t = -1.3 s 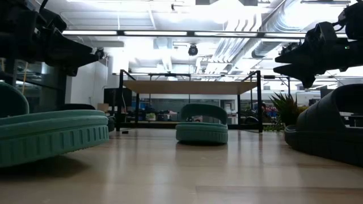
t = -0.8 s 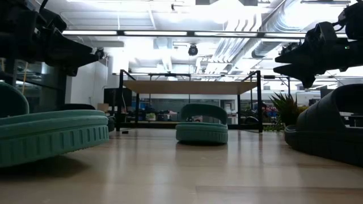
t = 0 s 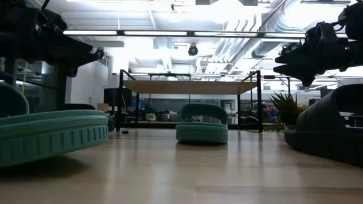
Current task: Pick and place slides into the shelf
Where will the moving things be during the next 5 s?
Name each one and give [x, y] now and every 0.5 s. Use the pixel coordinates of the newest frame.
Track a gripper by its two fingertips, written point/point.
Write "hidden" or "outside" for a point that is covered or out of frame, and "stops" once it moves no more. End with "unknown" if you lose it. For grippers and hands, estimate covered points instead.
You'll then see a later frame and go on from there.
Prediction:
robot's left gripper: [98, 56]/[93, 49] [99, 46]/[95, 39] [100, 48]/[97, 42] [98, 39]/[95, 31] [94, 14]/[89, 4] [107, 22]/[104, 12] [108, 15]/[105, 5] [108, 20]/[106, 11] [106, 13]/[104, 4] [105, 12]/[104, 4] [104, 20]/[104, 12]
robot's right gripper: [274, 62]/[272, 70] [273, 46]/[271, 55] [273, 46]/[271, 56] [274, 39]/[272, 49] [284, 9]/[278, 22] outside outside outside outside outside outside

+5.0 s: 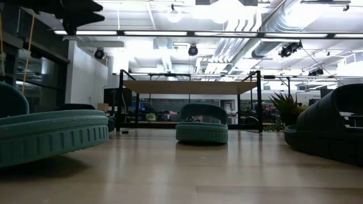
black slide sandal: [336, 127] [336, 127] [336, 127] [336, 127] [336, 127] [335, 127] [334, 123] [332, 112] [299, 77] [265, 41] [259, 40]
robot's left gripper: [104, 19]/[104, 11] [103, 23]/[103, 15] [103, 25]/[102, 16] [102, 27]/[102, 18] [102, 27]/[102, 19] [102, 27]/[102, 19] [102, 28]/[102, 20] [102, 30]/[102, 22] [100, 35]/[100, 27] [100, 35]/[101, 29] [103, 23]/[104, 17]
robot's right gripper: outside outside outside outside outside/[357, 67] outside/[359, 98] outside [360, 106]/[359, 105] [294, 61]/[294, 61] [241, 48]/[241, 48] [253, 40]/[253, 40]

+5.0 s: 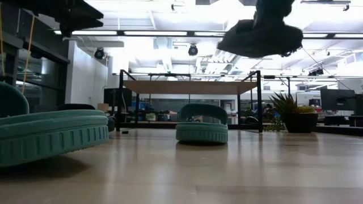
black slide sandal: [260, 40] [244, 43] [233, 55] [236, 67] [237, 71] [236, 72] [237, 72] stops
robot's right gripper: [252, 39]/[252, 39] [243, 43]/[243, 43] [231, 53]/[231, 53] [234, 68]/[234, 68] [234, 70]/[234, 70] [235, 72]/[235, 72] [236, 72]/[236, 72] [235, 75]/[236, 71] [232, 77]/[234, 71] [229, 74]/[233, 67] [230, 70]/[234, 63]

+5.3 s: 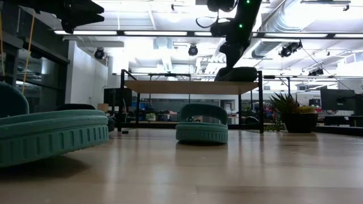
robot's left gripper: [104, 18]/[105, 12] [104, 18]/[104, 11] [100, 25]/[96, 16] [103, 41]/[99, 32] [107, 68]/[105, 63] [101, 73]/[100, 75] [98, 83]/[97, 87] [91, 95]/[91, 100] [87, 106]/[85, 113] [83, 102]/[82, 110] [82, 108]/[81, 116]
robot's right gripper: [226, 70]/[230, 65] [212, 65]/[218, 66] [203, 51]/[208, 54] [203, 52]/[208, 54] [205, 54]/[210, 56] [206, 55]/[210, 56] [207, 55]/[211, 57] stops

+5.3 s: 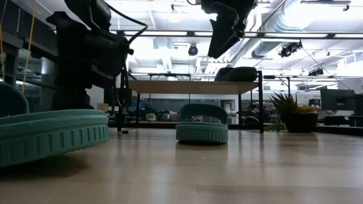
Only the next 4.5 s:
black slide sandal: [74, 120] [73, 118] [72, 116] [72, 106] [73, 84] [91, 59] [104, 37] [115, 36] [124, 35] [132, 34]
robot's left gripper: [75, 109]/[74, 118] [76, 111]/[75, 115] [74, 112]/[74, 112] [74, 101]/[74, 101] [76, 83]/[77, 83] [94, 66]/[94, 66] [110, 49]/[110, 49] [124, 50]/[124, 51] [136, 41]/[136, 41] [141, 45]/[141, 45]
robot's right gripper: [209, 56]/[213, 58] [209, 56]/[213, 58] [209, 56]/[213, 58] [209, 56]/[212, 57] [190, 30]/[189, 32] [185, 4]/[181, 3] [170, 6]/outside outside outside outside

